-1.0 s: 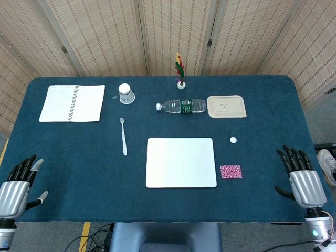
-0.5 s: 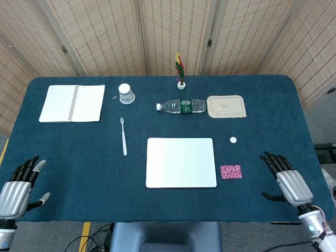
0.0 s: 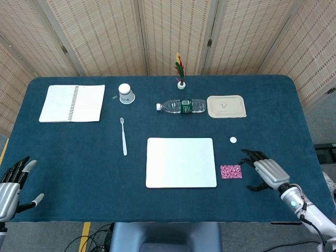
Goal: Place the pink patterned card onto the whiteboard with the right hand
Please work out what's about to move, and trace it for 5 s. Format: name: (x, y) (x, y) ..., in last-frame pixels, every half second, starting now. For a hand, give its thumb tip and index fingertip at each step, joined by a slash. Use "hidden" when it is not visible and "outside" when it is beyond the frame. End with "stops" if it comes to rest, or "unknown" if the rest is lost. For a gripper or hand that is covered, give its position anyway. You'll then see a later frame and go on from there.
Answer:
pink patterned card: (231, 172) (231, 172) (231, 172) (231, 172) (231, 172) (231, 172) (227, 169) (213, 162) (199, 159) (195, 160) (195, 160)
left robot hand: (43, 194)/(36, 161) (39, 194)/(31, 160) (38, 196)/(30, 161) (39, 197)/(32, 162) (38, 197)/(32, 162) (37, 197)/(30, 161) (36, 196)/(28, 161) (35, 196)/(27, 161) (33, 195)/(25, 160) (35, 194)/(28, 160) (43, 194)/(38, 161)
right robot hand: (247, 187)/(239, 164) (248, 182)/(239, 159) (242, 183)/(237, 162) (236, 182)/(232, 162) (233, 180)/(229, 163) (232, 180)/(228, 165) (228, 177)/(225, 162) (215, 169)/(212, 155) (202, 165)/(197, 148) (207, 162)/(199, 137) (235, 149)/(233, 135)

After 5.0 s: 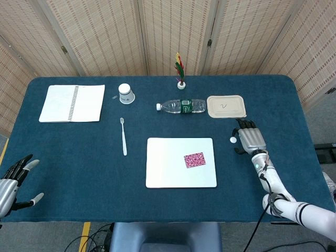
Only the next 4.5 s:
white round magnet: (233, 140) (233, 140) (233, 140) (233, 140) (233, 141) (227, 139) (205, 151) (197, 157) stops
right robot hand: (235, 149)/(233, 135) (237, 146)/(235, 134) (234, 146)/(233, 136) (233, 145)/(233, 136) (233, 145)/(233, 137) (228, 143)/(227, 135) (205, 156)/(204, 148) (198, 162)/(194, 152) (202, 162)/(195, 142) (208, 159)/(202, 130)

